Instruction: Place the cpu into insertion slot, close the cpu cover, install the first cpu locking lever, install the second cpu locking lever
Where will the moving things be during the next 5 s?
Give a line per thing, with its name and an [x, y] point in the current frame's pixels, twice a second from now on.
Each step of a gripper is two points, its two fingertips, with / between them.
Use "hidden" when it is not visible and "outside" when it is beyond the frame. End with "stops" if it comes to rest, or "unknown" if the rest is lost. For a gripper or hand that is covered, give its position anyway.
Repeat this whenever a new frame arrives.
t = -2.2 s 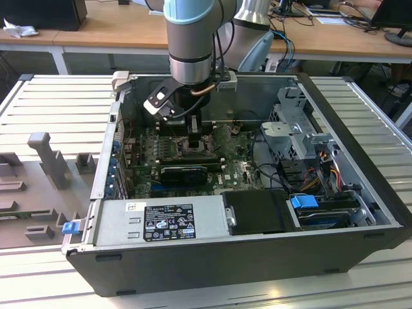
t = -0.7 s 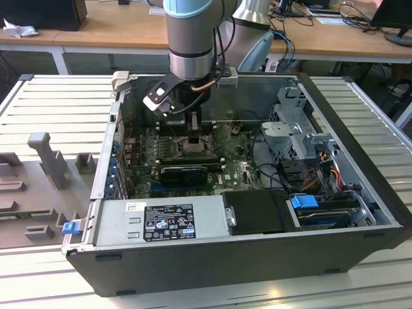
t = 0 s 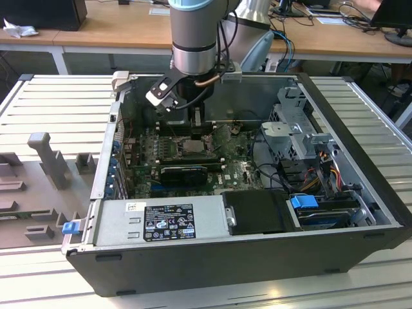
gripper: [196, 149]/[196, 149] [197, 144]/[196, 144] [197, 141]/[197, 141] [197, 139]/[197, 139] [198, 138]/[198, 138] [198, 136]/[198, 136] [200, 136]/[200, 136] [200, 134]/[200, 134] [201, 132]/[201, 132] [201, 128]/[201, 128] [204, 125]/[204, 125]

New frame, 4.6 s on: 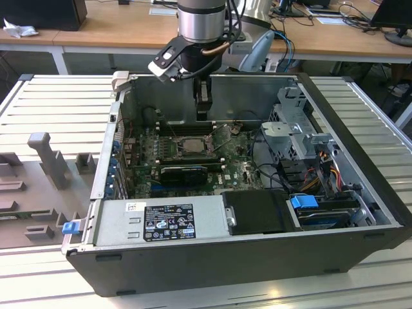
gripper: [202, 128]/[202, 127] [204, 124]/[204, 124] [205, 121]/[205, 121] [207, 117]/[207, 117] [209, 116]/[209, 116] [211, 114]/[211, 114] [216, 114]/[216, 113] [220, 114]/[220, 113] [223, 114]/[223, 113] [226, 113]/[226, 113] [229, 113]/[229, 113]

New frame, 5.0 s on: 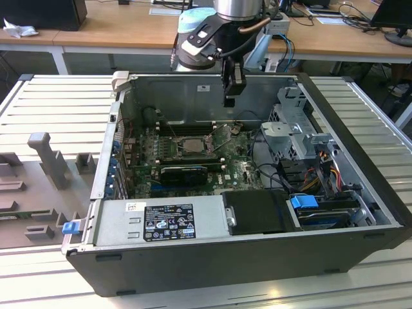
gripper: [229, 113]/[229, 113] [232, 115]/[232, 115] [231, 122]/[231, 121] [231, 126]/[231, 126] [230, 128]/[230, 128] [230, 129]/[230, 129] [231, 131]/[231, 130] [232, 132]/[232, 132] [234, 135]/[234, 135] [237, 136]/[237, 136] [239, 138]/[239, 138]

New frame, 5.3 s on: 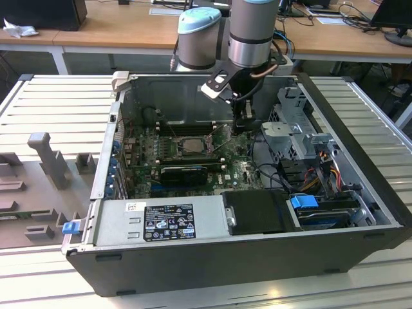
metal cpu socket cover: [220, 137] [220, 137] [219, 137] [218, 136] [218, 136] [216, 135] [214, 135] [213, 135] stops
gripper: [239, 139]/[239, 139] [238, 142]/[238, 142] [234, 143]/[234, 142] [231, 143]/[231, 142] [231, 141]/[231, 141] [230, 140]/[229, 139] [227, 140]/[227, 139] [225, 140]/[225, 140] [224, 140]/[224, 140] stops

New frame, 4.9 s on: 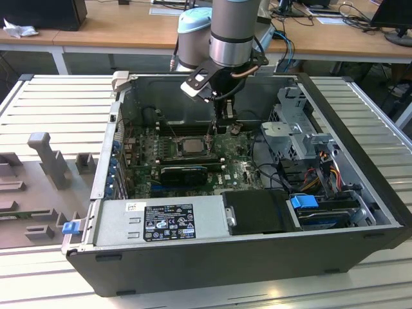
metal cpu socket cover: [210, 135] [210, 135] [210, 135] [209, 135] [208, 135] [208, 135] [207, 135] [204, 137] [201, 139] [198, 142] [195, 145]
gripper: [221, 140]/[221, 140] [221, 140]/[221, 140] [220, 140]/[220, 140] [219, 140]/[219, 140] [219, 140]/[219, 140] [217, 140]/[217, 140] [216, 140]/[216, 140] [212, 141]/[212, 140] [211, 141]/[211, 141] [210, 144]/[209, 144] [206, 146]/[206, 146]

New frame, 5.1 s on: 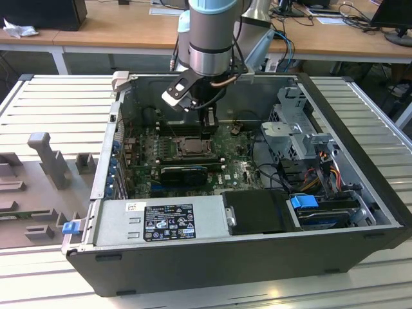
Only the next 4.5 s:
gripper: [206, 146]/[206, 146] [203, 148]/[203, 148] [198, 151]/[198, 151] [194, 151]/[194, 151] [192, 151]/[192, 151] [192, 151]/[192, 151] [192, 151]/[192, 150] [192, 149]/[192, 149] [192, 148]/[192, 148] [192, 145]/[192, 145]

